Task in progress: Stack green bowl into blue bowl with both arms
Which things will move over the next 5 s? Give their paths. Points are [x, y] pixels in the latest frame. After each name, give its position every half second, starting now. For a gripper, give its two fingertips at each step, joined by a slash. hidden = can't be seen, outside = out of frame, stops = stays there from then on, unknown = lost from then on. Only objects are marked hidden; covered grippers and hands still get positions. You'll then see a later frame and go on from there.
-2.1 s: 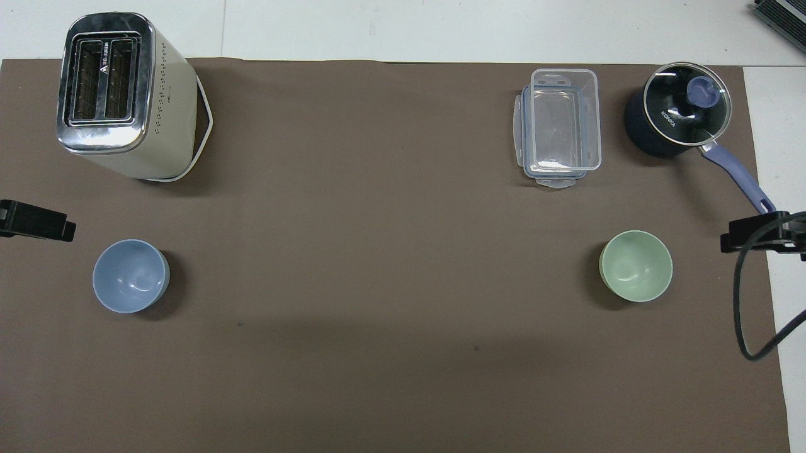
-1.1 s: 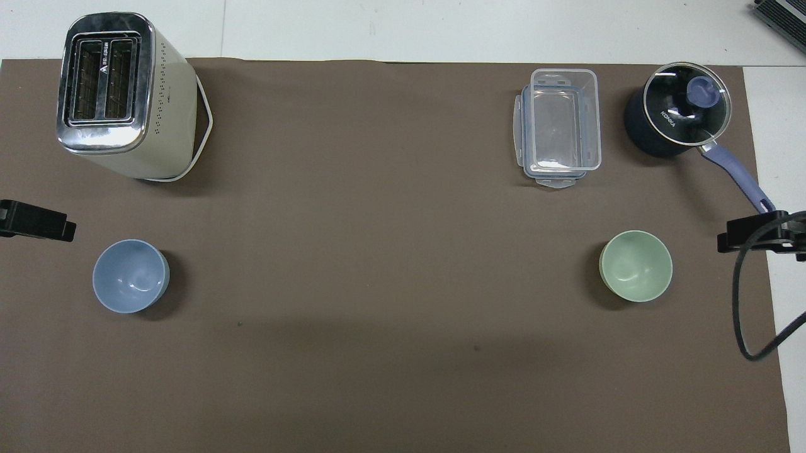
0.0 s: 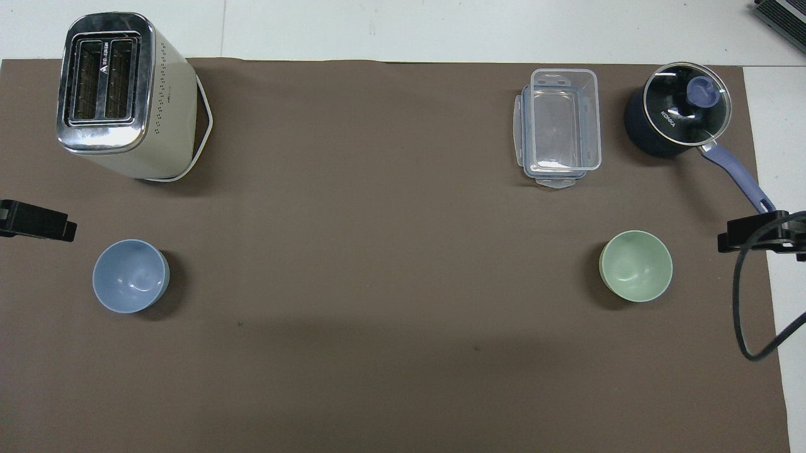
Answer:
robot's left gripper: [66, 230]/outside [66, 230]/outside [66, 230]/outside [66, 230]/outside [65, 231]/outside [66, 242]/outside [76, 243]/[13, 243] [78, 258]/[25, 256] [89, 271]/[45, 270] [104, 269]/[66, 271] [112, 270]/[77, 273]

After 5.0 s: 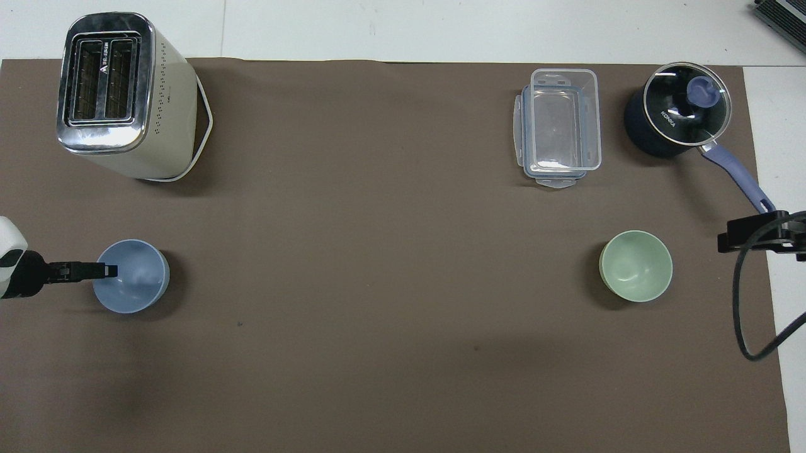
blue bowl: [131, 276] [131, 275] [139, 271] [157, 264] [216, 263] [302, 271] [368, 277] stops
robot's left gripper: [111, 270]/[75, 273] [106, 274]/[99, 274] [102, 274]/[100, 274] [113, 260]/[111, 260] [187, 259]/[186, 259] [269, 271]/[267, 271] [340, 280]/[338, 281] [347, 277]/[323, 279] [312, 267]/[262, 265] [207, 242]/[146, 233] [118, 204]/[47, 198]

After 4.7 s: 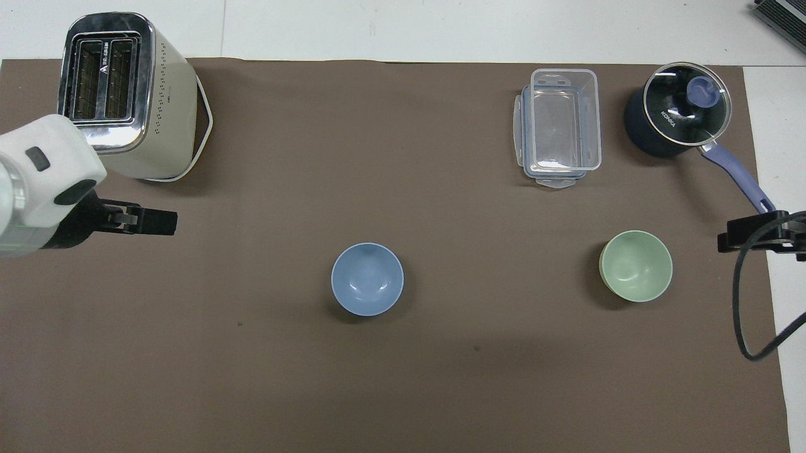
green bowl: [636, 266] [636, 266] [636, 266] [636, 266] [636, 266] [636, 266] [636, 266] [636, 266] [636, 266] [636, 260] [641, 244]
robot's left gripper: [167, 219]/[100, 211] [99, 191]/[27, 185] [97, 188]/[25, 177] [94, 227]/[24, 214] [94, 226]/[24, 214] [93, 223]/[23, 211] stops
robot's right gripper: [798, 251]/[724, 243] [798, 251]/[724, 243] [798, 251]/[724, 243] [798, 251]/[724, 244] [762, 230]/[695, 233] [723, 226]/[674, 238] [692, 245]/[650, 256] [686, 251]/[645, 261] [684, 247]/[650, 256] [666, 248]/[664, 249] [674, 235]/[672, 236]

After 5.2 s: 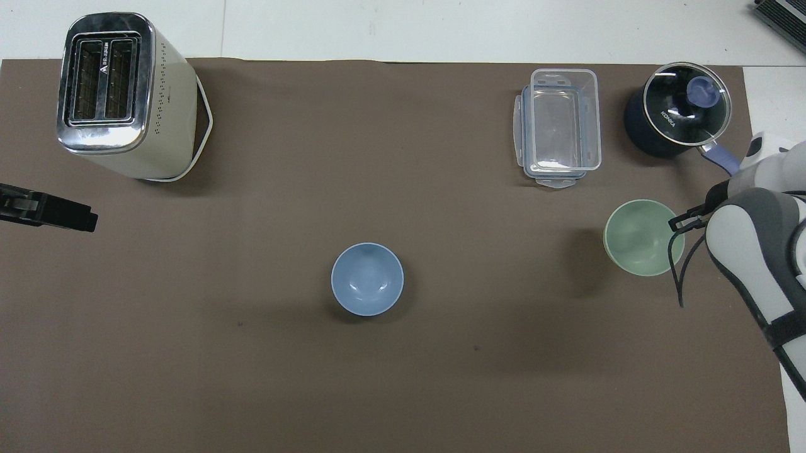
green bowl: [644, 238] [572, 232] [492, 241] [407, 258] [365, 265] [361, 262] [363, 264] [365, 268] [365, 272] stops
robot's right gripper: [675, 223]/[673, 224] [615, 210]/[613, 211] [523, 229]/[521, 230] [443, 255]/[441, 256] [404, 260]/[402, 260] [398, 260]/[396, 260] [399, 261]/[397, 261] [400, 264]/[397, 264] [403, 270]/[401, 270] [404, 274]/[395, 275] [430, 260]/[384, 264]

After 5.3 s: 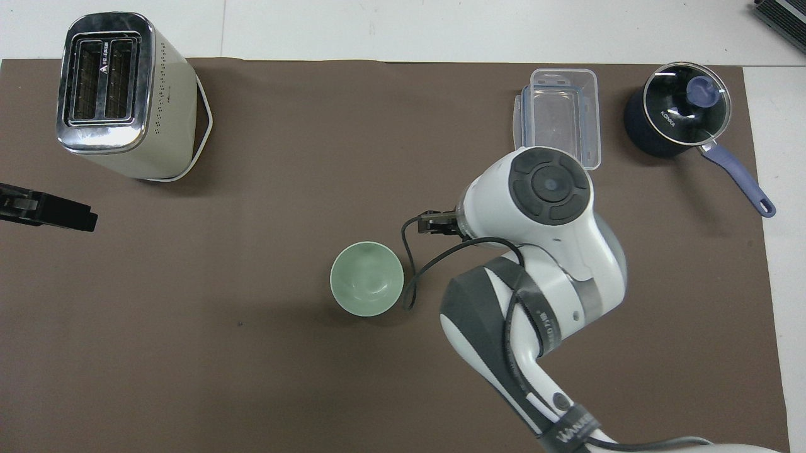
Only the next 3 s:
robot's right gripper: [490, 227]/[437, 227] [586, 202]/[528, 193] [652, 219]/[585, 207] [785, 235]/[712, 227] outside/[733, 233] [801, 251]/[727, 245] [801, 245]/[727, 243]

